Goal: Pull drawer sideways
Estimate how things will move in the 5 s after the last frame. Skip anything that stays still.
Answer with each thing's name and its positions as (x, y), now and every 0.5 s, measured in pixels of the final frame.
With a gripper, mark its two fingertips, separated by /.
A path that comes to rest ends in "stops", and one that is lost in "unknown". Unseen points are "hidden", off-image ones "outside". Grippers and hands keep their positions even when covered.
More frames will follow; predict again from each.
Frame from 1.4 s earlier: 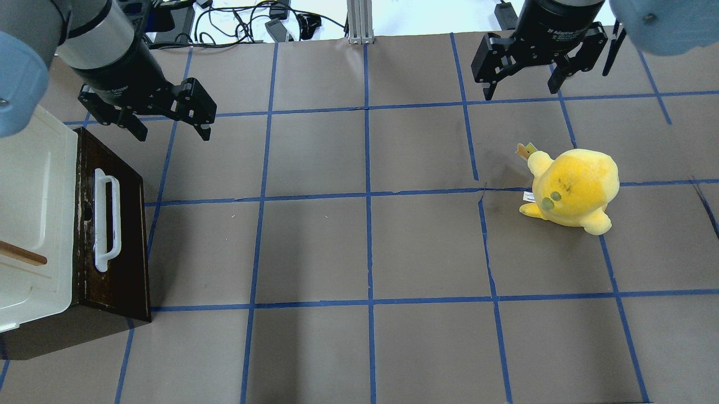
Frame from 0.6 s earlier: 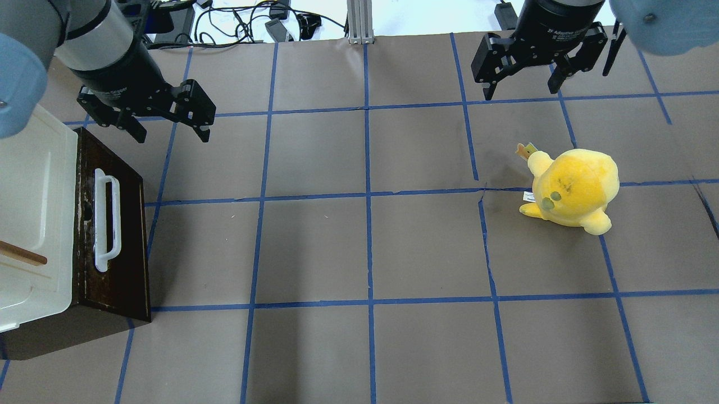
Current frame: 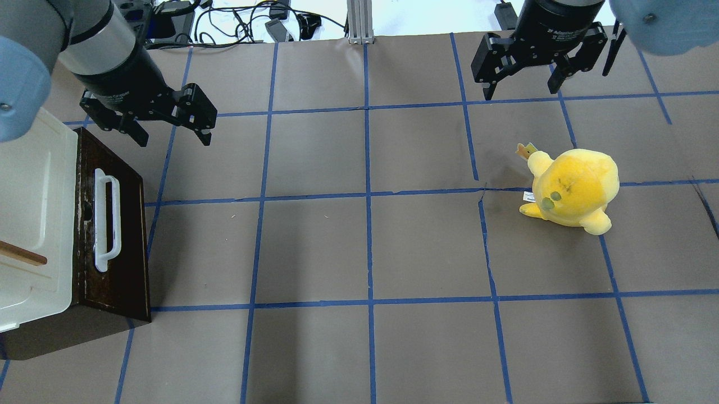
robot's left gripper: (150, 143)/(207, 141) (146, 138)/(204, 135) (150, 134)/(205, 130) (138, 147)/(195, 146) (139, 170)/(192, 169) (122, 176)/(173, 179) (114, 179)/(158, 185) (114, 190)/(150, 195) (108, 194)/(144, 198) (104, 201)/(140, 202) (111, 205)/(140, 205)

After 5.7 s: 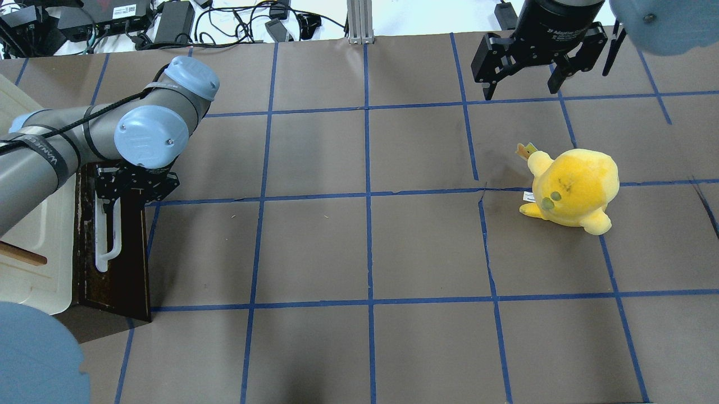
wooden drawer with white handle: (60, 232) (61, 232) (62, 232) (63, 232) (65, 231) (70, 229) (76, 227) (81, 226) (89, 224) (95, 222) (100, 220)
robot's left gripper: (108, 210)/(136, 211) (111, 211)/(129, 211) (111, 211)/(125, 211) (113, 209)/(122, 209) (115, 208)/(124, 208) (119, 206)/(128, 206) (125, 205)/(133, 206) (130, 203)/(139, 204) (138, 198)/(146, 199) (145, 198)/(154, 199) (151, 198)/(159, 199)

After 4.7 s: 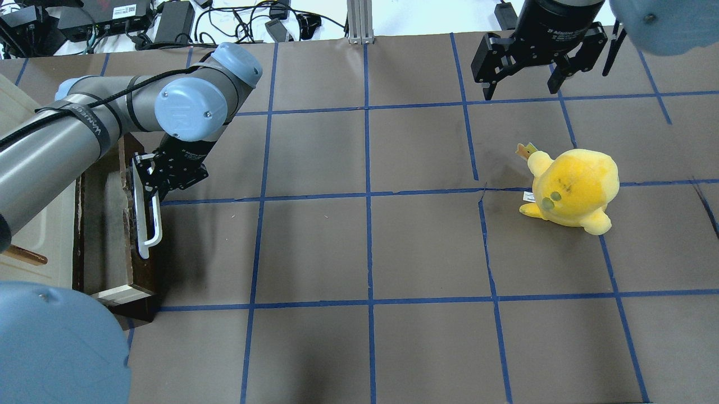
wooden drawer with white handle: (97, 221) (103, 219) (110, 217) (118, 215) (127, 213) (128, 212) (130, 211) stops
robot's left gripper: (147, 199)/(155, 199) (154, 196)/(162, 197) (163, 193)/(171, 194) (170, 191)/(178, 192) (180, 188)/(188, 188) (181, 187)/(189, 188) (181, 187)/(188, 187) (183, 185)/(191, 186) stops

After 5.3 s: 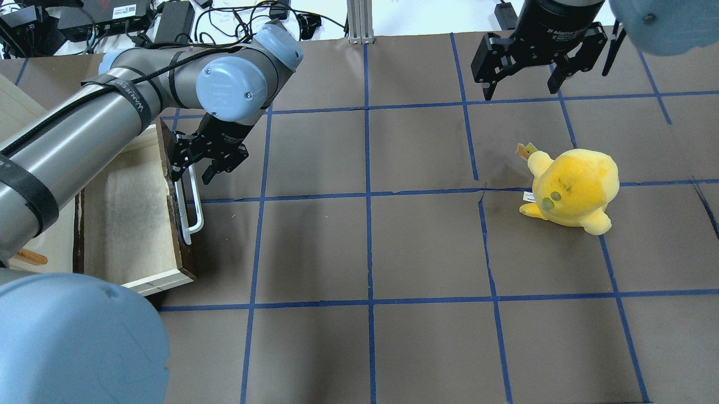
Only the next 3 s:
robot's left gripper: (177, 178)/(201, 180) (171, 145)/(219, 151) (170, 123)/(227, 124) (152, 105)/(214, 102) (131, 102)/(190, 103) (147, 108)/(204, 108) (148, 111)/(205, 111)

